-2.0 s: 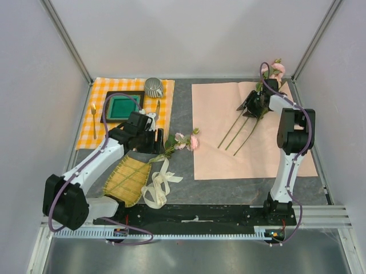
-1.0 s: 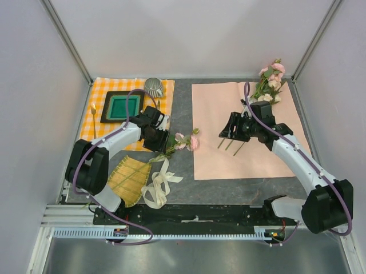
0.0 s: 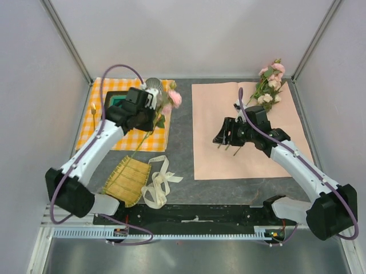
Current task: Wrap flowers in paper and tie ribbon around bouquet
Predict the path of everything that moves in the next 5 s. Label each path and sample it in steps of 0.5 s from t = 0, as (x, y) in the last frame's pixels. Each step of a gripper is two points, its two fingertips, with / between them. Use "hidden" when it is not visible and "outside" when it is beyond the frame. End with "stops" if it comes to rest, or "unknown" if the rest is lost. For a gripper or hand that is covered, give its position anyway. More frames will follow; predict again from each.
long pink rose stem: (149, 132) (166, 123) (169, 123) (166, 123) (170, 120) (190, 107) (245, 85) (252, 94) (255, 99) (257, 95) (260, 92)
robot's left gripper: (152, 127)/(153, 127) (167, 103)/(167, 103) (171, 102)/(171, 102) (168, 102)/(168, 102) (166, 101)/(166, 101) (165, 101)/(165, 101) (163, 112)/(175, 111) (180, 142)/(189, 142) (186, 151)/(195, 151) (188, 153)/(196, 153) (188, 153)/(197, 154)
robot's right gripper: (213, 141)/(222, 142) (163, 148)/(171, 143) (172, 140)/(182, 136) (160, 147)/(167, 144) (170, 144)/(179, 140) (161, 147)/(161, 147) (236, 103)/(236, 103) (251, 111)/(251, 111) (249, 110)/(249, 110) (249, 110)/(249, 110) (253, 102)/(253, 102)

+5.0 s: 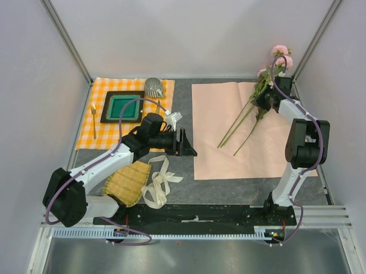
pink wrapping paper: (248, 132) (248, 132) (248, 132) (248, 132) (248, 132) (248, 132) (248, 131) (250, 128) (251, 124) (249, 123) (248, 122)
robot's left gripper: (188, 154)/(197, 154) (188, 155)/(196, 155) (188, 155)/(197, 156) (174, 157)/(182, 158) (165, 170)/(172, 170) (167, 171)/(174, 170) (177, 171)/(185, 165) (192, 171)/(197, 166) (203, 166)/(206, 163) (210, 149)/(212, 147) (214, 129)/(215, 129)
robot's right gripper: (253, 103)/(253, 103) (253, 111)/(254, 112) (251, 105)/(260, 111) (204, 159)/(217, 154) (195, 181)/(208, 172) (196, 176)/(202, 171) (204, 169)/(205, 168) (214, 145)/(214, 145) (223, 124)/(223, 124) (224, 120)/(224, 120) (222, 118)/(222, 118)

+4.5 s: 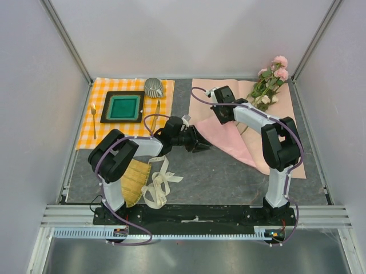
pink wrapping paper: (249, 123) (248, 122) (248, 122) (251, 124) (254, 126) stops
robot's left gripper: (210, 147)/(212, 145) (213, 129)/(214, 129) (208, 129)/(208, 129) (219, 138)/(219, 138) (223, 147)/(226, 146) (227, 145)/(228, 144) stops
robot's right gripper: (224, 120)/(224, 120) (222, 117)/(222, 117) (221, 118)/(221, 118) (225, 125)/(225, 125) (233, 131)/(233, 131) (231, 130)/(232, 130) (231, 130)/(245, 129) (245, 160)/(245, 160) (259, 163)/(259, 163) (263, 163)/(263, 163) (280, 166)/(280, 166)

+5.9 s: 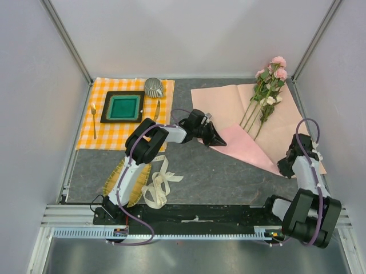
long pink rose stem: (264, 99) (263, 99) (263, 99) (263, 99) (263, 99) (263, 99) (263, 99) (258, 101) (256, 103) stops
small pink flower stem: (251, 104) (250, 104) (249, 104) (249, 104) (249, 104) (249, 104) (249, 104) (246, 107) (244, 110) stops
leafy pink rose stem: (261, 102) (261, 102) (260, 102) (260, 102) (260, 102) (260, 102) (260, 102) (255, 104) (252, 107) stops
robot's left gripper: (225, 144)/(225, 144) (220, 141)/(220, 141) (212, 135)/(213, 134) (206, 141)/(206, 141) (204, 141)/(204, 141) (194, 142)/(198, 139) (200, 138)/(201, 136) (201, 144)/(201, 144) (208, 155)/(208, 155) (223, 148)/(223, 148) (194, 147)/(205, 142)
robot's right gripper: (281, 172)/(281, 172) (242, 140)/(243, 141) (214, 143)/(214, 143) (214, 143)/(214, 143) (217, 147)/(217, 147) (217, 144)/(217, 144) (215, 143)/(215, 143) (219, 146)/(219, 146) (228, 157)/(228, 157) stops

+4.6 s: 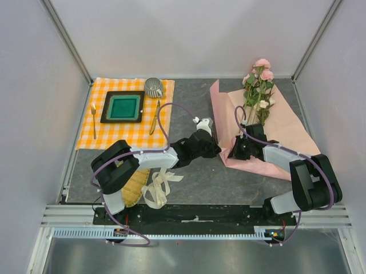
long pink rose stem: (255, 104) (255, 104) (254, 104) (251, 104) stops
pink wrapping paper: (261, 132) (255, 133) (252, 132) (251, 131) (249, 130) (251, 130) (258, 131) (264, 133) stops
small pink flower stem: (244, 111) (244, 111) (242, 111) (238, 112) stops
leafy pink rose stem: (251, 107) (251, 107) (249, 107) (245, 107) (241, 107) stops
white flower stem: (261, 123) (261, 123) (259, 123) (256, 122) (252, 122) (252, 122) (252, 122) (252, 122) (254, 122) (256, 121) (257, 121)
robot's left gripper: (220, 149)/(221, 149) (191, 144)/(202, 138) (193, 135)/(201, 128) (192, 132)/(192, 132) (189, 130)/(189, 130) (192, 128)/(192, 128) (209, 121)/(209, 121) (232, 121)/(232, 121) (242, 121)/(242, 121) (253, 122)/(253, 122) (254, 124)/(254, 124)
robot's right gripper: (228, 157)/(228, 157) (228, 157)/(228, 157) (227, 155)/(227, 155) (226, 155)/(226, 155) (223, 158)/(223, 158) (226, 155)/(226, 155) (226, 157)/(226, 157) (232, 151)/(232, 151) (242, 145)/(242, 145) (254, 148)/(254, 148) (245, 141)/(257, 145)

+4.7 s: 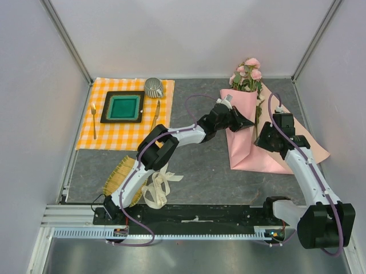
robot's left gripper: (254, 124)/(254, 124) (255, 124)/(255, 124) (244, 125)/(249, 122) (238, 123)/(238, 123) (233, 119)/(233, 119) (234, 120)/(234, 120) (233, 119)/(233, 119) (229, 106)/(229, 106) (224, 98)/(224, 98) (224, 103)/(226, 102) (245, 129)/(247, 128)
robot's right gripper: (254, 142)/(259, 145) (245, 144)/(253, 147) (252, 152)/(252, 152) (252, 152)/(252, 152) (252, 151)/(257, 153) (230, 134)/(239, 135) (231, 157)/(232, 158) (233, 162)/(233, 162) (233, 162)/(233, 162) (237, 160)/(239, 160) (254, 159)/(255, 160)

